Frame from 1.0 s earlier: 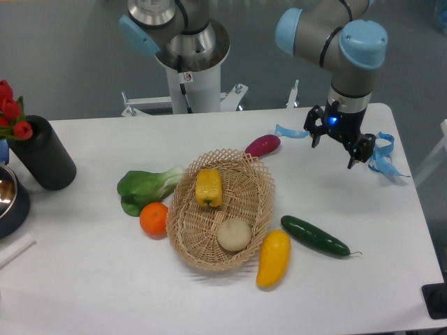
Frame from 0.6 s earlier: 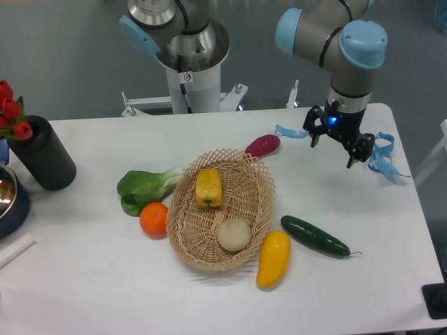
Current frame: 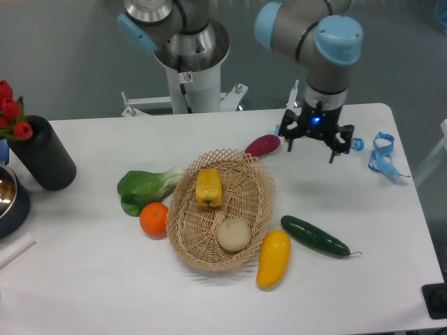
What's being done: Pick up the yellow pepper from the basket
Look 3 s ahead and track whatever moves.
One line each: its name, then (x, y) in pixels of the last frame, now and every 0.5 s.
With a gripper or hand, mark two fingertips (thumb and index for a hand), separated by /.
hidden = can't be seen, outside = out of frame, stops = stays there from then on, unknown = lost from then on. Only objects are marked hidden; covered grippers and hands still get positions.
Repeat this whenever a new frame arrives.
yellow bell pepper: (209, 188) (209, 188) (209, 188) (209, 188) (209, 188) (209, 188) (218, 193)
human hand: outside outside outside (156, 287)/(149, 288) (158, 290)/(152, 292) (164, 292)/(157, 294) (164, 268)/(151, 254)
gripper: (334, 158)/(295, 147) (280, 174)/(243, 168) (244, 185)/(207, 181) (229, 188)/(192, 184) (230, 189)/(194, 186) (227, 194)/(192, 191) (218, 195)/(212, 194)

